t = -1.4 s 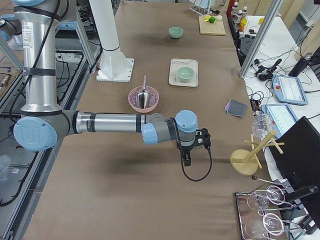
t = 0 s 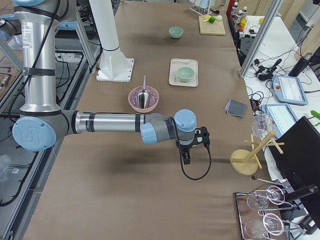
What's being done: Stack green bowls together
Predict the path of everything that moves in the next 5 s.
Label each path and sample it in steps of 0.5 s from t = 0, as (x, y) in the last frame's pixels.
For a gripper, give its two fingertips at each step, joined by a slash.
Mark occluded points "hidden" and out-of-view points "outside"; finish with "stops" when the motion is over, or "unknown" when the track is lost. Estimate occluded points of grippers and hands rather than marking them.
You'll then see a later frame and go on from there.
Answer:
green bowl: (190, 137) (190, 137) (190, 137) (190, 137) (190, 137) (190, 137) (191, 136) (196, 122) (197, 106) (192, 86) (188, 69)
robot's left gripper: (175, 0)/(174, 4) (175, 0)/(173, 4) (175, 0)/(174, 4) (175, 0)/(174, 4) (175, 0)/(174, 4) (176, 0)/(174, 4) (176, 0)/(174, 4) (176, 3)/(175, 7) (176, 13)/(176, 17) (178, 20)/(178, 24) (178, 24)/(178, 28)
robot's right gripper: (183, 144)/(186, 161) (183, 143)/(186, 160) (183, 141)/(186, 157) (187, 134)/(189, 148) (191, 137)/(193, 150) (190, 139)/(192, 151) (191, 144)/(191, 146) (198, 125)/(198, 126) (197, 92)/(197, 92) (190, 75)/(190, 76) (186, 73)/(186, 74)

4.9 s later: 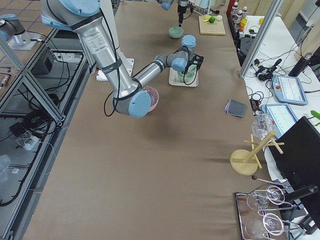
green bowl: (176, 32) (176, 32) (176, 32) (176, 33) (177, 34) (180, 38) (183, 45) (183, 52) (183, 60) (184, 66) (185, 68)
robot's left gripper: (178, 23)/(178, 28) (178, 25)/(178, 29) (177, 26)/(177, 30) (175, 29)/(175, 32) (175, 32)/(175, 33) (179, 34)/(179, 34) (180, 45)/(180, 45) (177, 58)/(177, 59) (179, 62)/(179, 63) (182, 64)/(182, 64) (183, 65)/(184, 65)
robot's right gripper: (186, 73)/(186, 74) (185, 73)/(185, 73) (185, 74)/(185, 74) (186, 73)/(185, 76) (190, 72)/(186, 81) (192, 87)/(188, 98) (191, 112)/(190, 124) (191, 131)/(192, 145) (189, 136)/(190, 151) stops

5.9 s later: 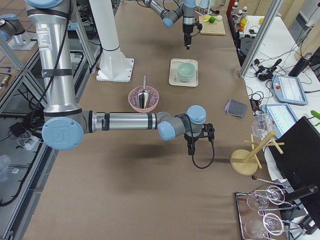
robot's left gripper: (184, 41)/(185, 44) (180, 18)/(178, 22) (175, 7)/(172, 11) (174, 3)/(172, 7) stops
robot's right gripper: (189, 138)/(190, 153) (190, 141)/(192, 156) (189, 145)/(191, 161) (191, 147)/(193, 163) (192, 147)/(195, 164) (194, 145)/(196, 162) (193, 146)/(196, 162) (193, 147)/(195, 163) (189, 146)/(192, 163) (189, 143)/(192, 159) (190, 141)/(193, 158)

